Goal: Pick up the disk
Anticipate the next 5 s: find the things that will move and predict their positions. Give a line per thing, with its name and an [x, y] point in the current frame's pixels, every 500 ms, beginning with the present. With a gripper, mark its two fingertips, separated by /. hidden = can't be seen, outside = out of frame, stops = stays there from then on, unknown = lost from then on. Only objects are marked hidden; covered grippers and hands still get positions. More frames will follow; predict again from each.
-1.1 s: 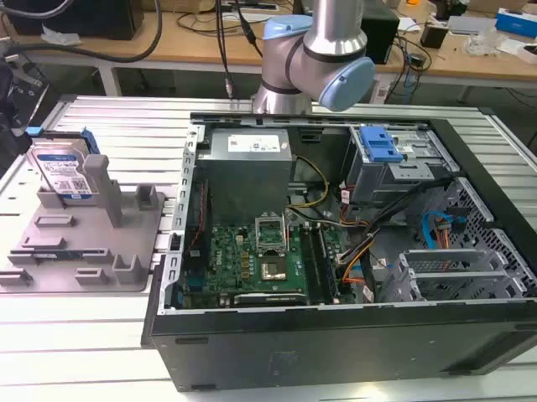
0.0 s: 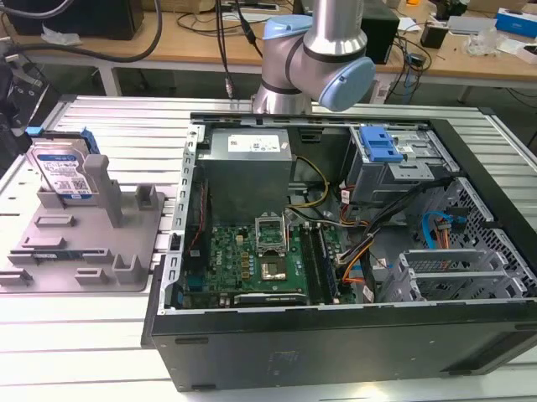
black robot gripper: [23, 152]/[7, 161] [23, 152]/[6, 160] [23, 152]/[5, 158] [23, 152]/[4, 157] [23, 152]/[3, 156] [32, 148]/[7, 154] [38, 144]/[8, 153] [39, 142]/[8, 154] [39, 141]/[8, 156] stops

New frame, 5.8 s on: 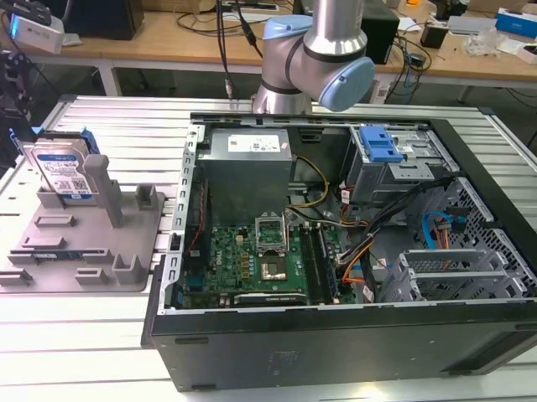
black robot gripper: [32, 141]/[10, 166] [31, 141]/[11, 166] [31, 141]/[12, 166] [31, 141]/[12, 166] [27, 135]/[9, 159] [23, 129]/[7, 152] [22, 124]/[10, 144] [22, 121]/[11, 138] [23, 118]/[11, 134] [24, 116]/[10, 130] [25, 113]/[10, 126]

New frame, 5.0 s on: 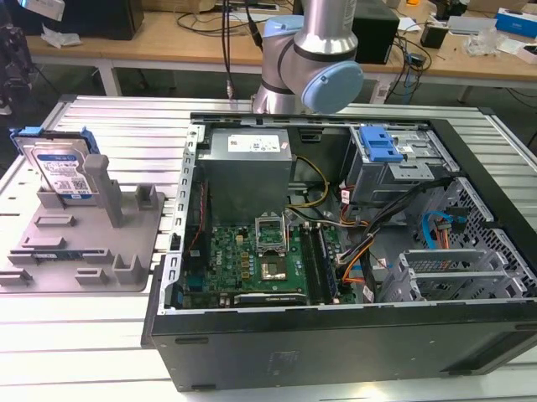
black robot gripper: [25, 113]/[10, 126] [25, 114]/[10, 127] [26, 114]/[11, 128] [27, 116]/[12, 130] [28, 118]/[15, 132] [30, 121]/[18, 135] [33, 123]/[22, 139] [37, 125]/[25, 142] [40, 127]/[29, 146] [41, 130]/[30, 148] [42, 132]/[31, 150]

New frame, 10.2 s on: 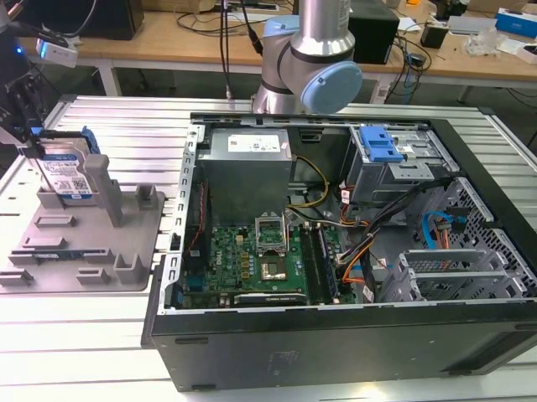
hard disk in blue caddy: [64, 167] [64, 166] [64, 166] [64, 165] [63, 164] [61, 160] [57, 153] [52, 144] [46, 130] [38, 112] [30, 94]
black robot gripper: [41, 146]/[37, 157] [41, 145]/[37, 157] [41, 145]/[36, 157] [40, 145]/[36, 157] [40, 144]/[36, 156] [37, 139]/[33, 151] [32, 132]/[28, 144] [26, 121]/[22, 133] [20, 105]/[16, 115] [14, 83]/[11, 94] [7, 62]/[6, 72]

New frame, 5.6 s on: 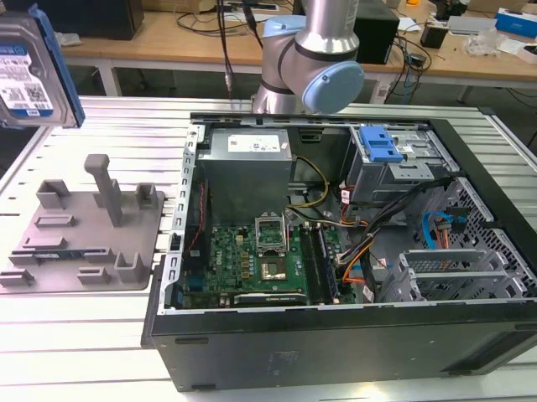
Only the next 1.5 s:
hard disk in blue caddy: [21, 73] [19, 68] [17, 63] [16, 59]
black robot gripper: [0, 37]/[0, 46] [0, 31]/[0, 40] [0, 25]/[0, 35] [0, 21]/[0, 30]

